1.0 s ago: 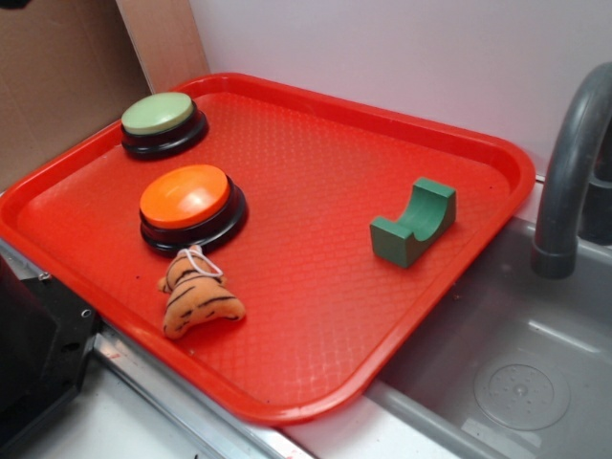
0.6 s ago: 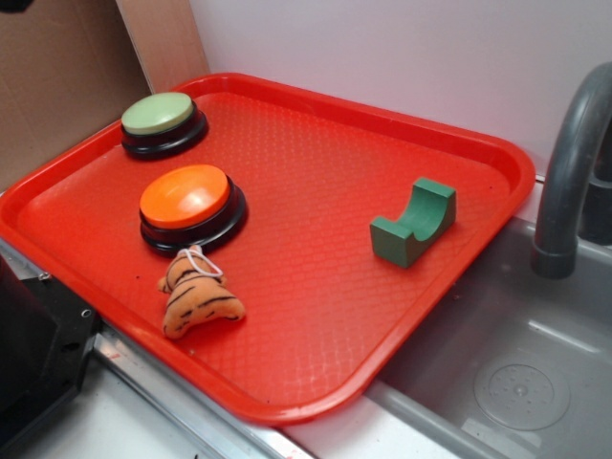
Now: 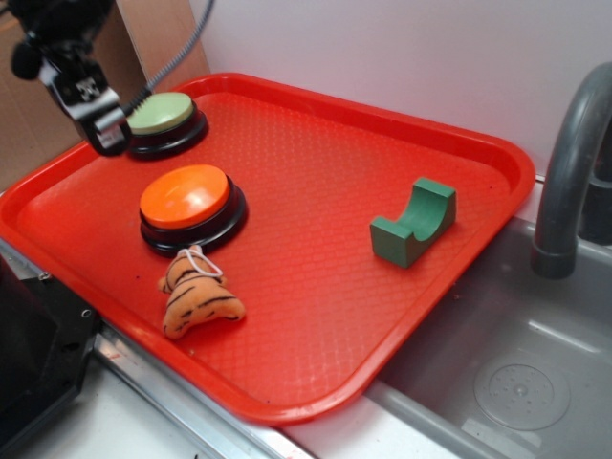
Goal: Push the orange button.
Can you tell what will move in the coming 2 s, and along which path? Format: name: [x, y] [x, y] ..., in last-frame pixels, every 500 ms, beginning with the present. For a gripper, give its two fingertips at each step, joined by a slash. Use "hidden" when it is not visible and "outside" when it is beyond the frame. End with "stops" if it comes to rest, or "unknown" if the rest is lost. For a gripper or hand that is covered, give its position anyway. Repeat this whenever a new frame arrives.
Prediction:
robot's right gripper: [86, 108]/[118, 135] [132, 160]/[161, 184] [168, 175]/[196, 204] [169, 176]/[196, 206] [145, 147]/[175, 175]

